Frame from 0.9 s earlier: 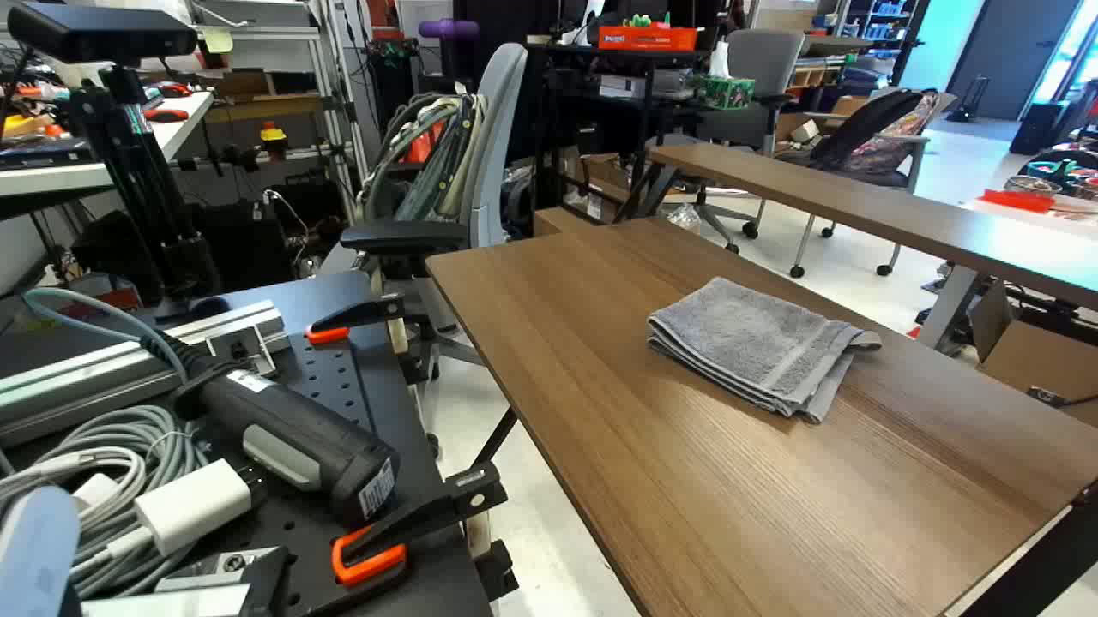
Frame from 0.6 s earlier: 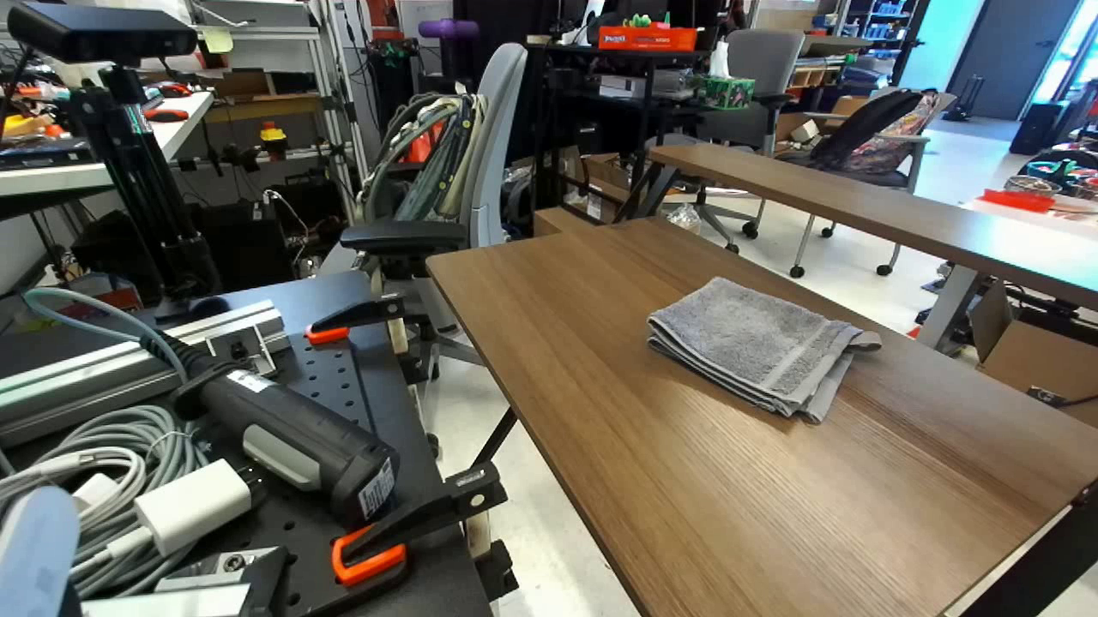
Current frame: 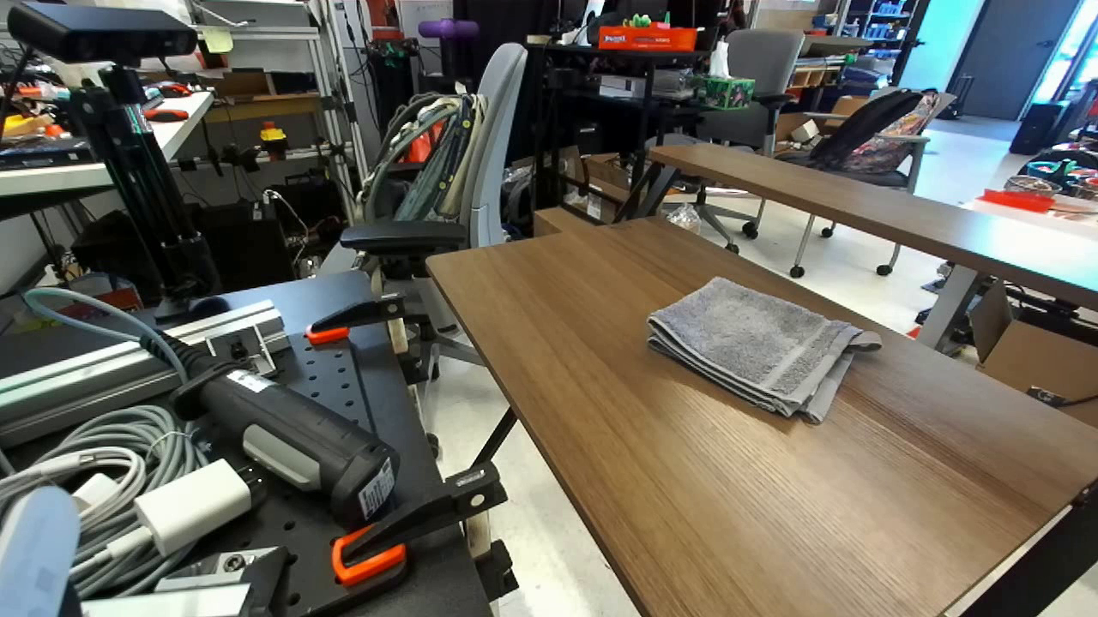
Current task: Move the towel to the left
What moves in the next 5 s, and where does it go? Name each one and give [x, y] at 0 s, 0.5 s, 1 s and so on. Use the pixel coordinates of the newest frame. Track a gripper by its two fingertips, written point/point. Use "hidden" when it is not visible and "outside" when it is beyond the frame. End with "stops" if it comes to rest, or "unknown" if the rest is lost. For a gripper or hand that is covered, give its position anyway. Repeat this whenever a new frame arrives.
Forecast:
folded gray towel: [758, 346] [758, 346] [758, 346] [758, 346] [758, 346] [758, 346] [758, 346] [758, 346] [758, 346] [724, 331] [685, 313]
gripper: outside outside outside [726, 112]/[662, 102] [779, 243]/[713, 211] [789, 282]/[724, 245] [799, 290]/[732, 253] [797, 332]/[734, 292] [776, 364]/[714, 322] [747, 368]/[686, 329] [695, 358]/[637, 326]

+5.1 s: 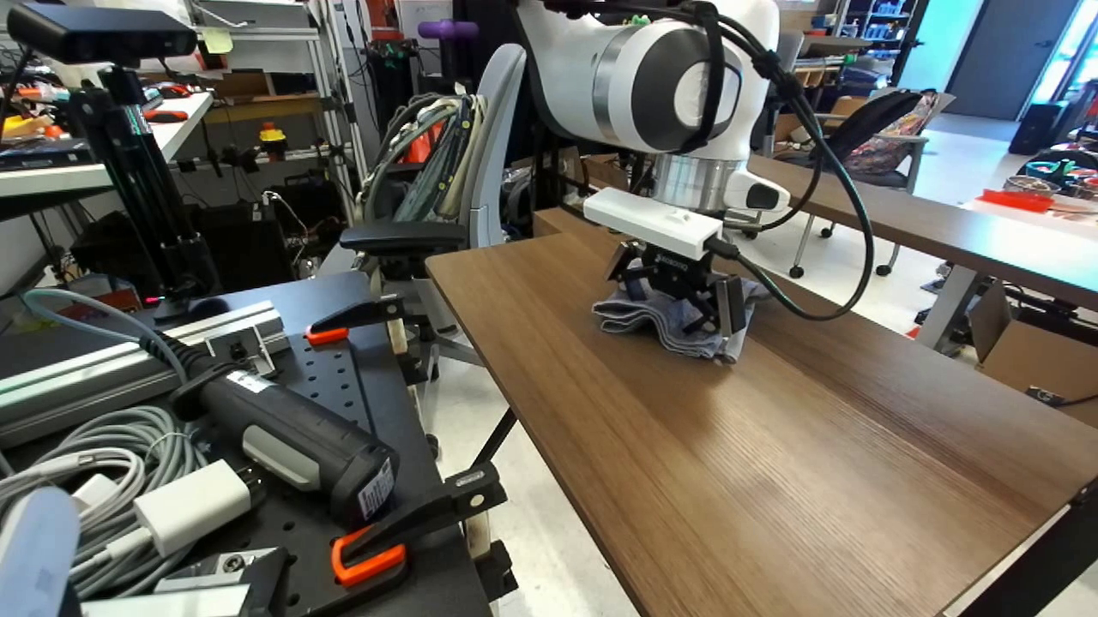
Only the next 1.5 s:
folded gray towel: [679, 310] [659, 302] [638, 294] [621, 288]
gripper: [690, 353]/[632, 324] [658, 335]/[601, 312] [649, 321]/[594, 300] [631, 300]/[576, 280]

